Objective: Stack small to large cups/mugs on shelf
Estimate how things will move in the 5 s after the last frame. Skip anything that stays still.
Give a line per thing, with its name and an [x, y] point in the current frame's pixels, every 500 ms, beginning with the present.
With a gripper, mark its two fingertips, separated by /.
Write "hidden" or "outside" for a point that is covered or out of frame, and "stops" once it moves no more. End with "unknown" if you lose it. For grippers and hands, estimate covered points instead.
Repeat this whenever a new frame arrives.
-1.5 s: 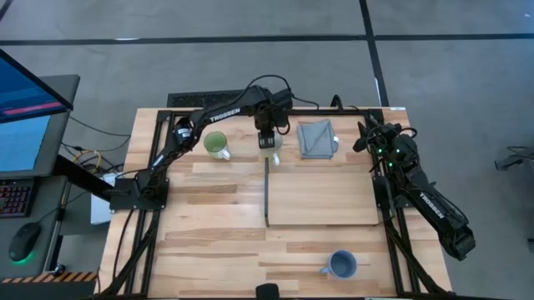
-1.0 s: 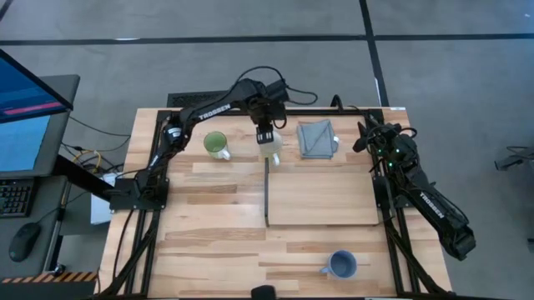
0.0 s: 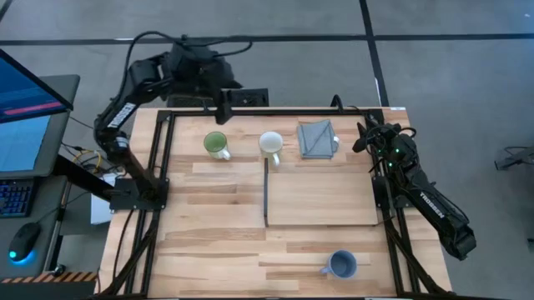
robot's left gripper: [242, 87]/[244, 95] [223, 90]/[226, 97] [209, 119]/[212, 126] [202, 137]/[204, 143] [200, 143]/[203, 148] [202, 146]/[205, 152] [202, 147]/[205, 153] [202, 148]/[205, 153] [206, 152]/[208, 157] [206, 152]/[209, 157] [204, 147]/[207, 153]
robot's right gripper: [358, 123]/[366, 120] [358, 123]/[366, 120] [358, 123]/[366, 120] [358, 123]/[366, 120] [358, 123]/[366, 120] [358, 123]/[366, 120] [356, 123]/[364, 120] [359, 117]/[366, 111] [342, 111]/[348, 103] [311, 107]/[316, 98] [289, 110]/[293, 100]

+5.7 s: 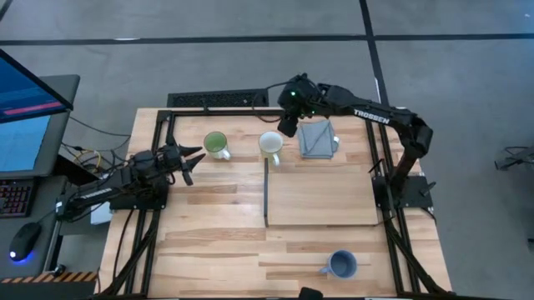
robot's right gripper: [282, 115]/[286, 106] [270, 120]/[274, 110] [270, 130]/[272, 120] [271, 134]/[272, 124] [272, 137]/[273, 127] stops

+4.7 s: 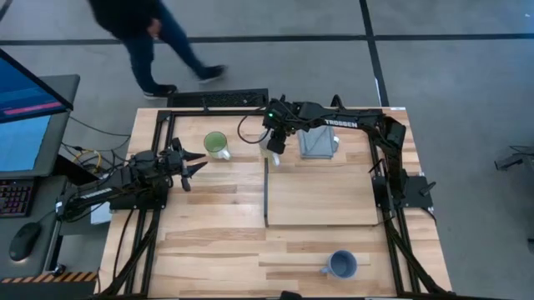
white mug: [270, 146] [270, 146] [270, 146] [270, 146] [269, 146] [270, 145] [274, 145] [279, 146] [286, 167] [286, 186] [286, 197]
robot's right gripper: [273, 135]/[276, 129] [274, 135]/[276, 129] [273, 135]/[275, 132] [274, 133]/[274, 133] [273, 133]/[274, 133] [275, 133]/[275, 132] [278, 131]/[278, 131] [287, 134]/[287, 134] [293, 155]/[293, 154] [295, 173]/[295, 173] [293, 184]/[293, 183]

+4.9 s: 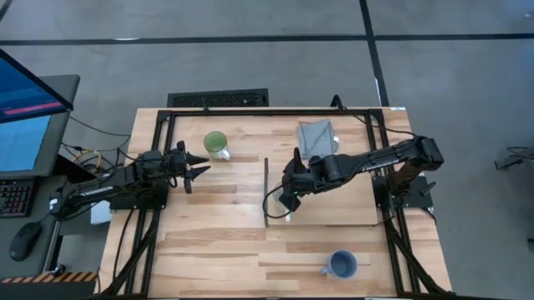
robot's right gripper: [293, 184]/[293, 183] [293, 183]/[293, 183] [291, 182]/[291, 182] [291, 183]/[293, 180] [291, 183]/[294, 180] [291, 184]/[294, 180] [288, 187]/[296, 177] [288, 187]/[296, 177] [286, 185]/[294, 175] [287, 177]/[295, 165] [286, 162]/[292, 149]

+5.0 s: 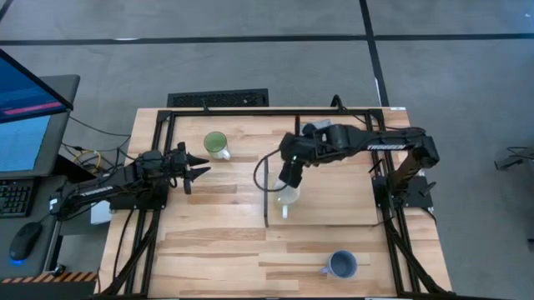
robot's left gripper: [210, 162]/[211, 167] [209, 161]/[211, 167] [209, 161]/[211, 167] [209, 159]/[210, 164] [207, 153]/[209, 158] [206, 153]/[209, 158] [206, 153]/[209, 158] [204, 148]/[207, 153] [203, 146]/[206, 151] [204, 149]/[207, 154] [202, 145]/[204, 150]
robot's right gripper: [286, 162]/[292, 149] [303, 132]/[310, 119] [322, 120]/[330, 109] [333, 116]/[340, 105] [339, 121]/[347, 111] [347, 129]/[355, 119] [348, 134]/[356, 125] stops

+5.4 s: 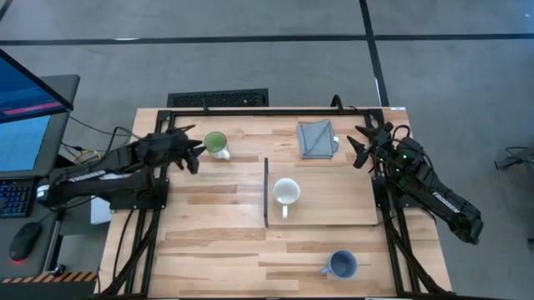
robot's left gripper: [203, 141]/[207, 146] [204, 130]/[208, 134] [207, 130]/[211, 133] [207, 130]/[211, 134] [208, 130]/[212, 134] [206, 128]/[213, 135] [205, 128]/[214, 135] [205, 128]/[215, 135] [205, 133]/[214, 139] [207, 136]/[213, 142] [212, 135]/[214, 137]

